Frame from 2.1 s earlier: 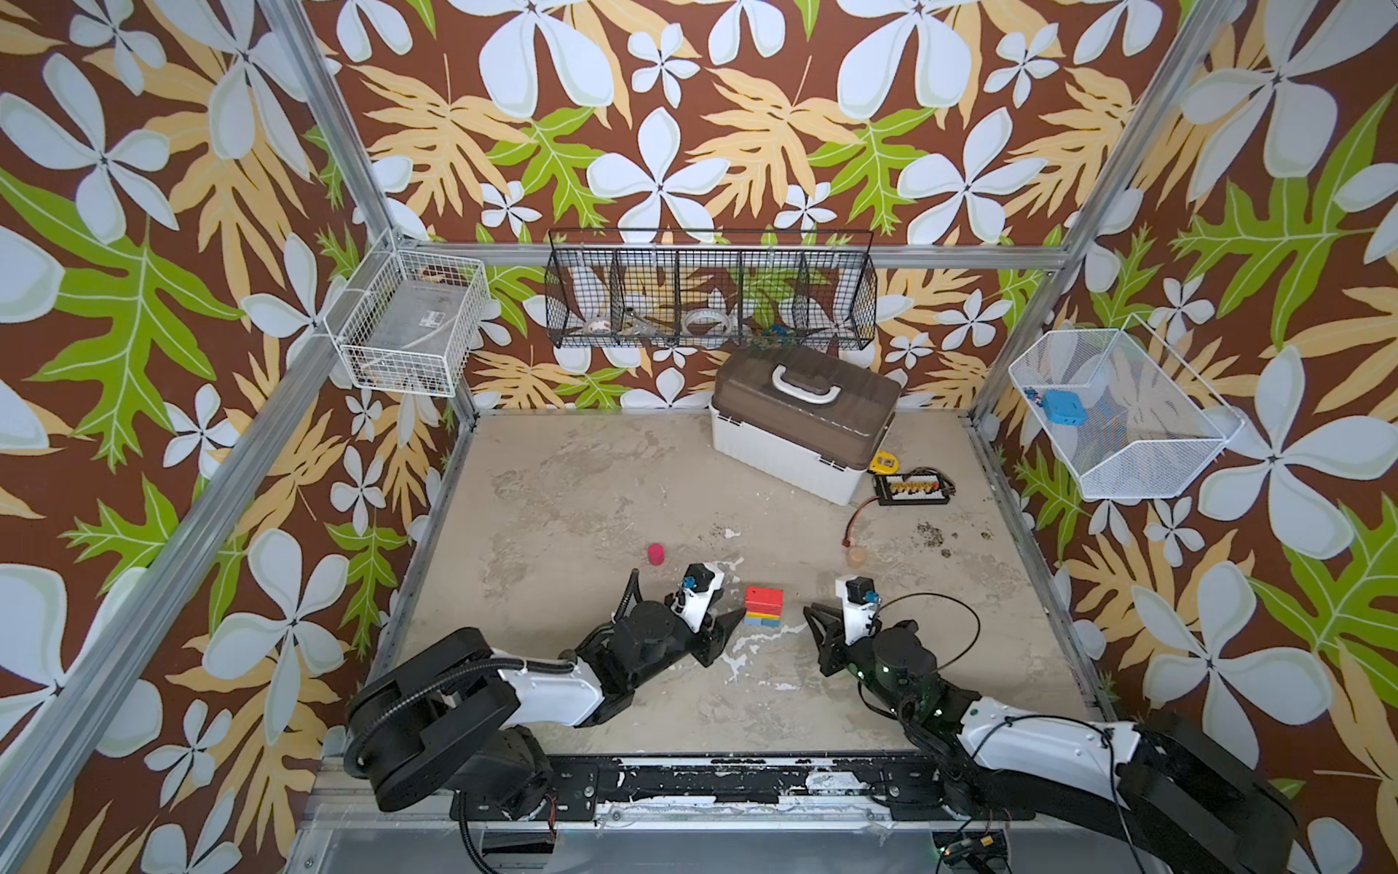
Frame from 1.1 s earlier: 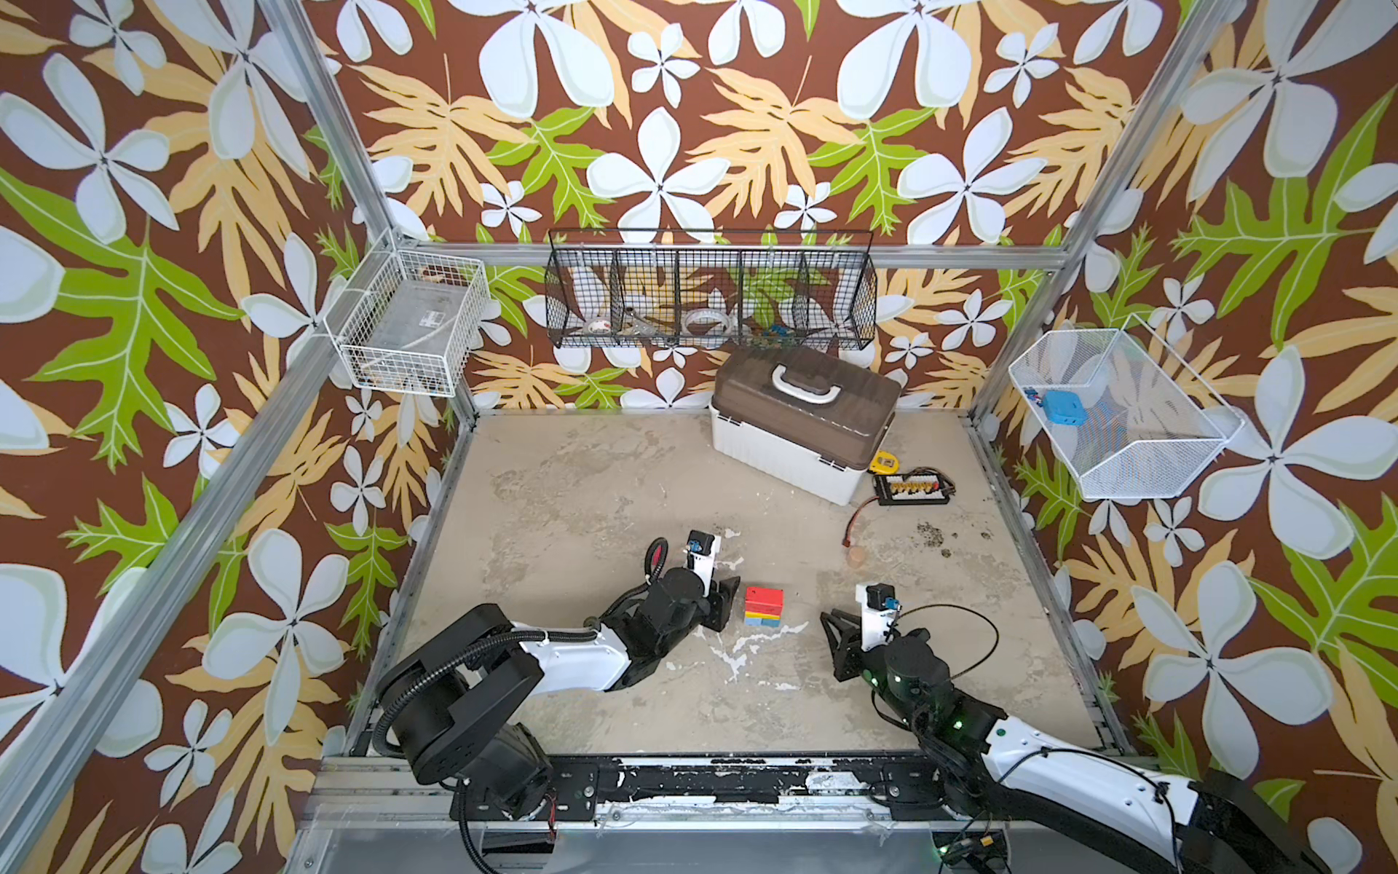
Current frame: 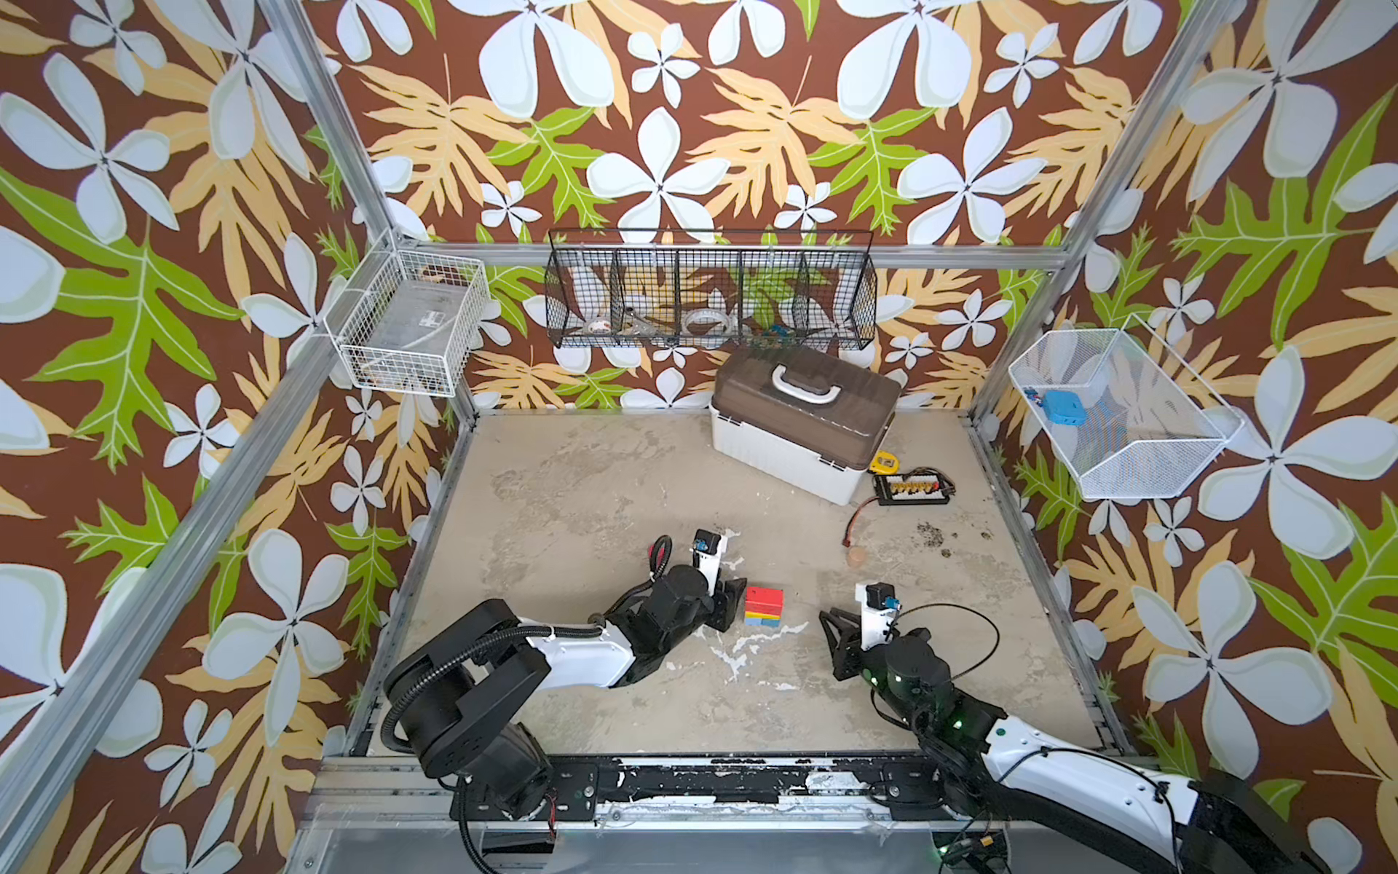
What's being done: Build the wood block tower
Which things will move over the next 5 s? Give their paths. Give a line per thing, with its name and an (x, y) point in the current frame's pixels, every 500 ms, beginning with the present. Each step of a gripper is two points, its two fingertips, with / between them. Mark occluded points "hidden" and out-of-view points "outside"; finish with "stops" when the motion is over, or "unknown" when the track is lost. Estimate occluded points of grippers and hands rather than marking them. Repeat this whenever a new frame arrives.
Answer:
robot's left gripper: (721, 571)/(745, 581) (722, 572)/(746, 582) (645, 547)/(678, 548) (537, 582)/(582, 563) (530, 582)/(577, 558) (528, 583)/(575, 558) (527, 583)/(574, 558) (531, 583)/(577, 559) (532, 582)/(578, 558) (538, 580)/(585, 559) (547, 576)/(594, 559)
robot's right gripper: (821, 614)/(830, 612) (820, 614)/(830, 612) (819, 581)/(843, 580) (769, 506)/(810, 508) (697, 560)/(734, 547) (652, 573)/(683, 562) (630, 558)/(660, 544) (640, 553)/(664, 543) (644, 555)/(658, 548) (671, 537)/(684, 532) (746, 570)/(760, 565)

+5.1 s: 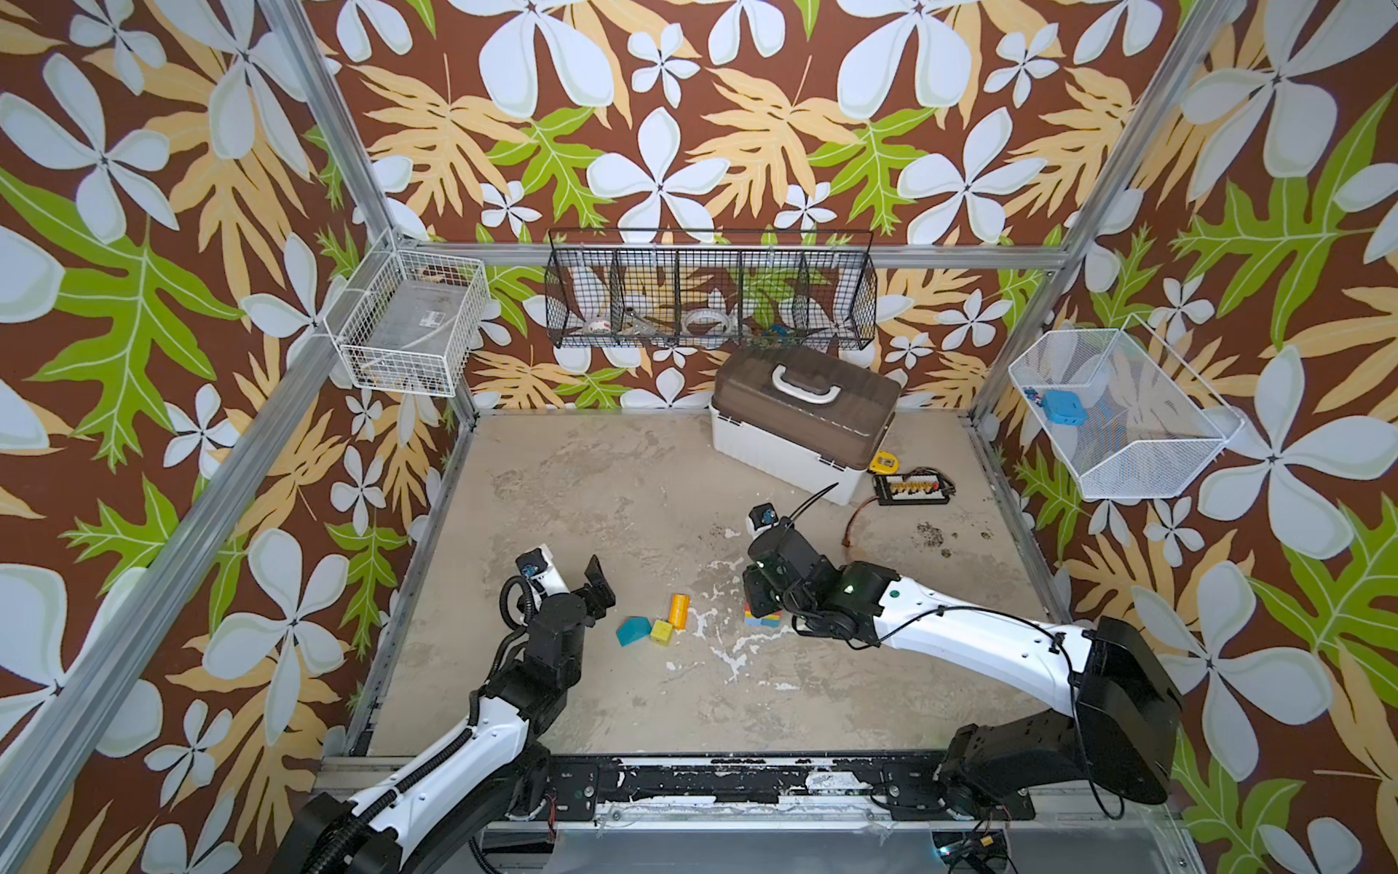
robot's right gripper: (746, 576)/(759, 571) (745, 588)/(758, 582) (743, 592)/(756, 586) (743, 589)/(756, 584) (742, 589)/(755, 583) (742, 588)/(759, 581) (740, 588)/(766, 577) (798, 555)/(832, 552) (852, 554)/(880, 562) (843, 551)/(867, 556) (844, 550)/(861, 553)

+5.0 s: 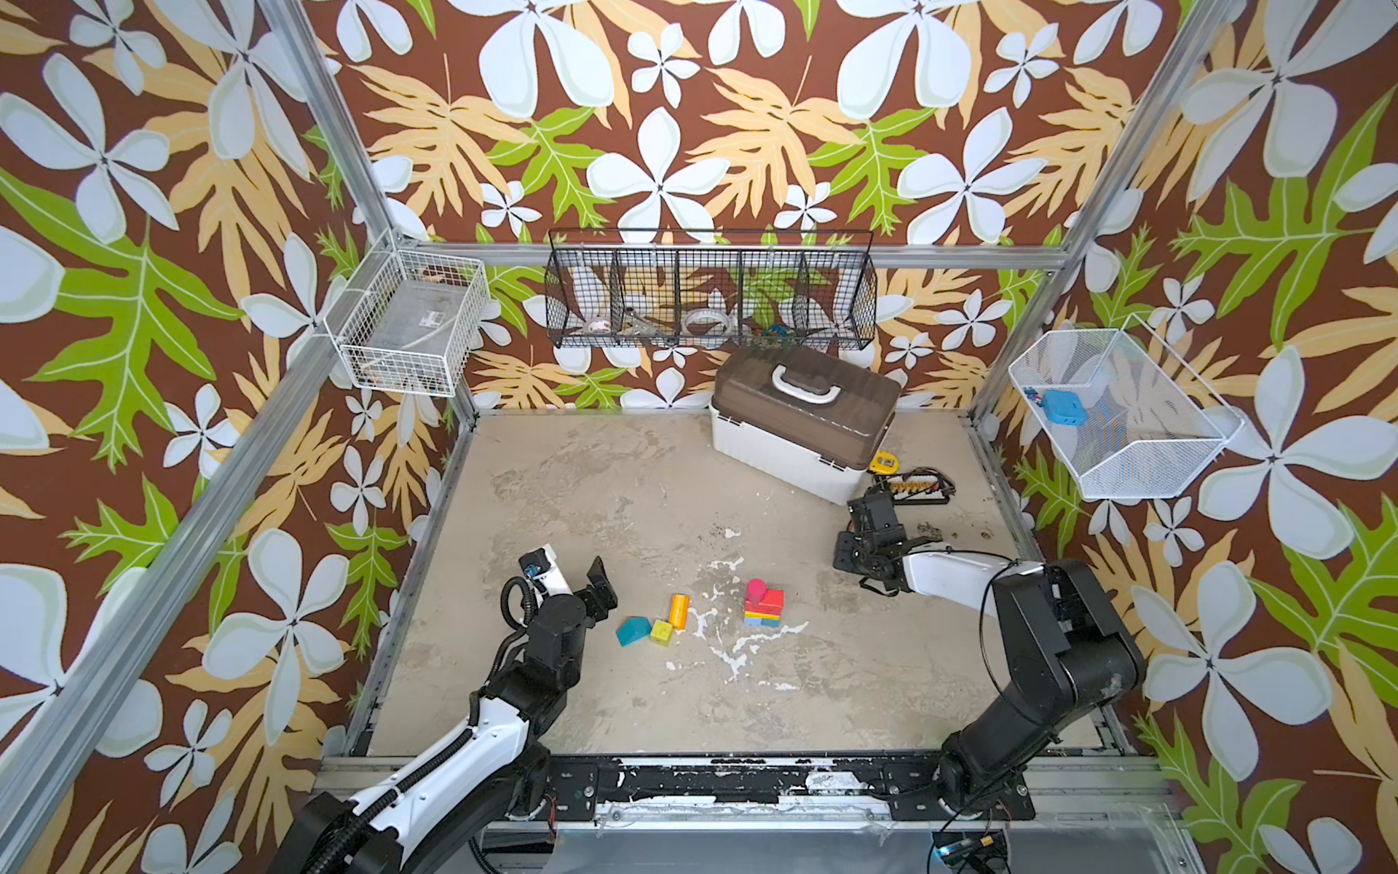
natural wood cylinder block: hidden hidden hidden hidden (804, 579) (794, 586) (782, 588) stops
robot's right gripper: (843, 550)/(861, 553) (845, 549)/(858, 552) (853, 511)/(866, 510) (823, 557)/(830, 542) (795, 586)/(797, 570) (785, 601)/(786, 586) (775, 596)/(777, 583) stops

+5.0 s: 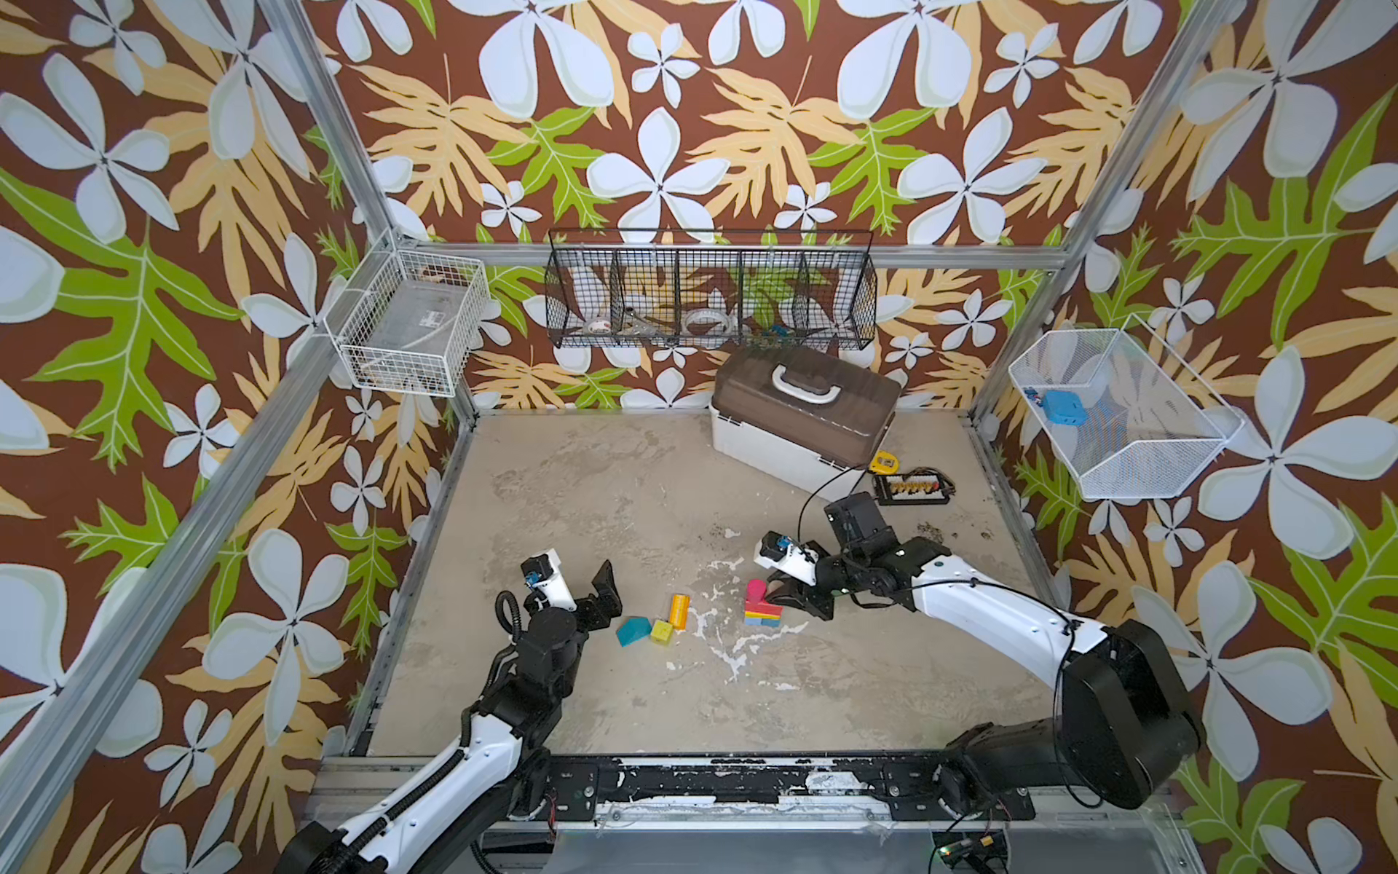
robot's right gripper: (767, 599)/(769, 586) (768, 599)/(770, 585) (768, 601)/(771, 580) (772, 596)/(776, 575) (809, 579)/(810, 575) (793, 591)/(793, 590) (790, 594)/(791, 593) (787, 594)/(787, 593) (818, 557)/(831, 542) (834, 522)/(876, 507) (826, 520)/(856, 513)

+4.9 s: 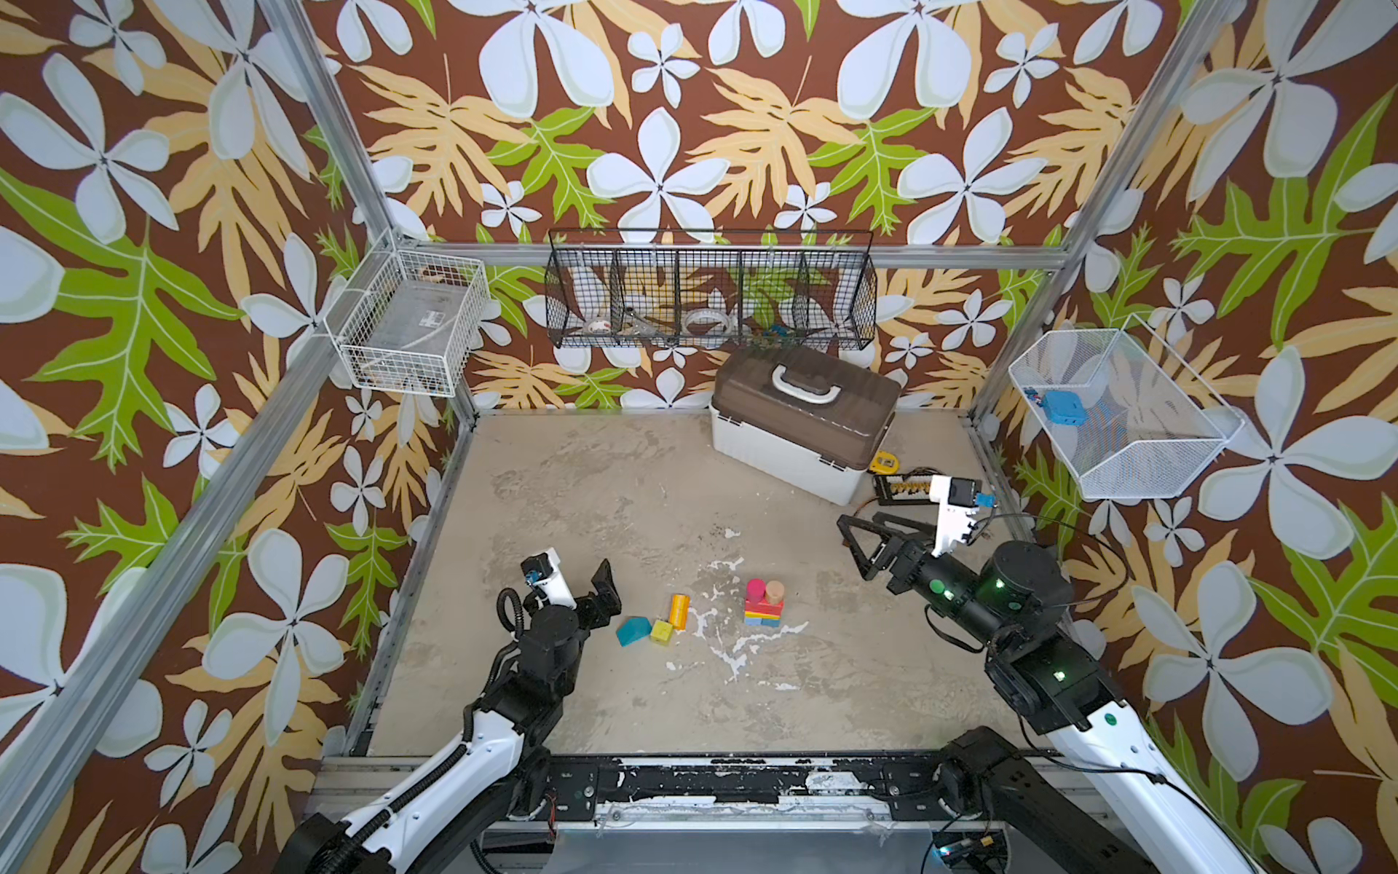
orange cylinder block: (679, 610) (679, 610) hidden hidden hidden hidden hidden hidden (712, 560) (746, 569) (762, 573)
robot's left gripper: (558, 574)/(606, 562) (541, 574)/(592, 553) (517, 587)/(562, 557) (519, 588)/(563, 559) (520, 588)/(563, 559) (521, 587)/(564, 559) (522, 587)/(564, 559) (522, 588)/(565, 560) (524, 586)/(567, 560) (558, 571)/(605, 563) (559, 571)/(606, 563)
robot's right gripper: (839, 519)/(872, 516) (683, 574)/(727, 548) (648, 599)/(685, 581) (656, 602)/(686, 589) (667, 609)/(689, 599) (669, 617)/(688, 608) (672, 622)/(686, 614) (678, 593)/(690, 585) (715, 568)/(724, 553) (765, 587)/(770, 573) (777, 597)/(780, 582)

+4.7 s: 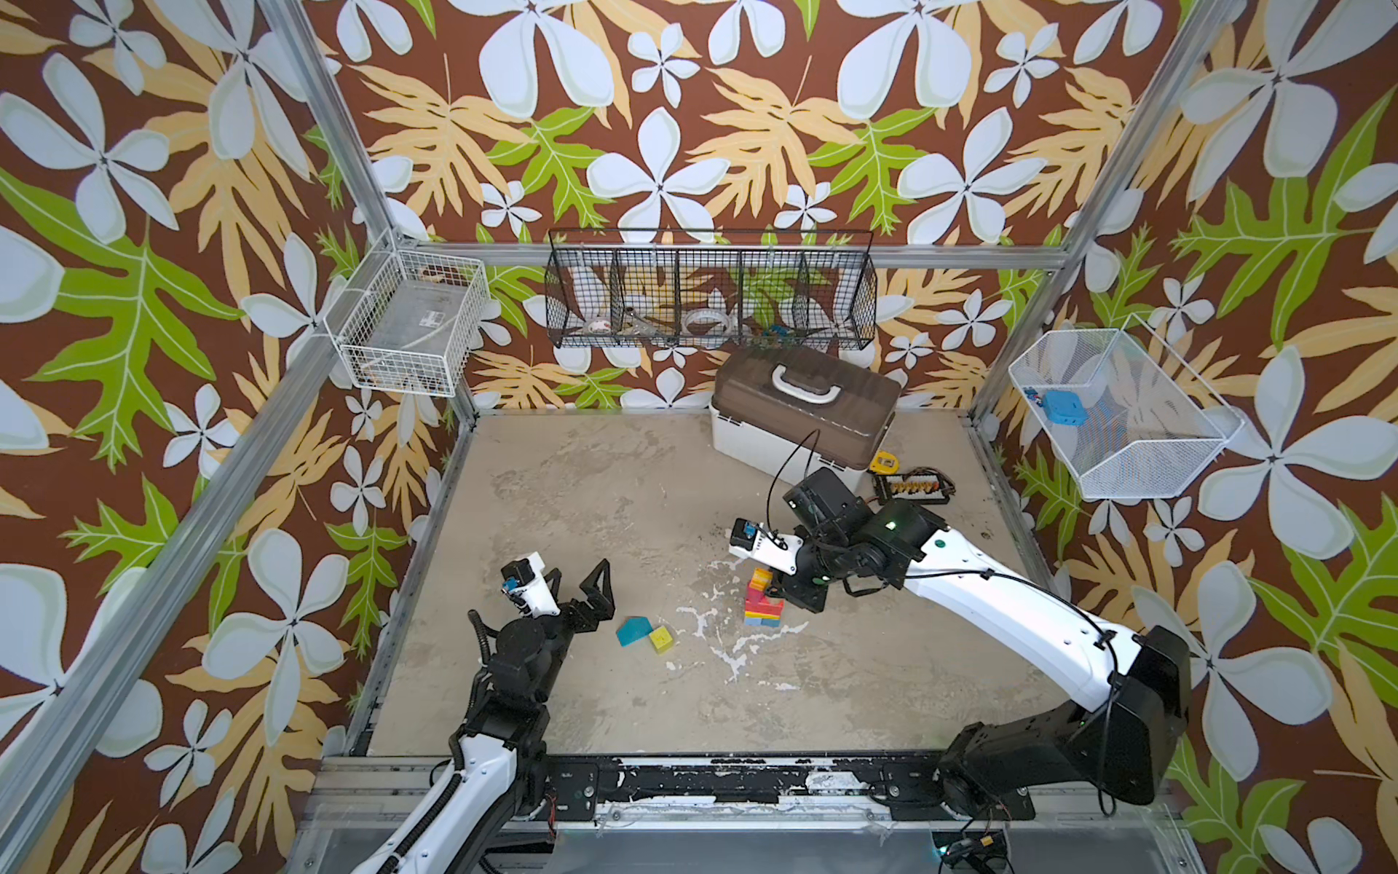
robot's left gripper: (559, 571)/(606, 563) (559, 571)/(606, 563) (559, 571)/(605, 563) (559, 571)/(605, 563) (559, 571)/(605, 563) (558, 571)/(604, 563) (559, 571)/(604, 563) (559, 571)/(604, 563) (559, 571)/(604, 563) (548, 574)/(594, 560) (531, 581)/(577, 557)
robot's right gripper: (767, 592)/(771, 578) (769, 587)/(771, 572) (768, 592)/(768, 576) (768, 592)/(767, 577) (766, 591)/(766, 576) (766, 591)/(766, 577) (766, 590)/(766, 576) (763, 592)/(764, 574) (763, 592)/(764, 572) (739, 584)/(742, 554) (655, 652)/(681, 595)

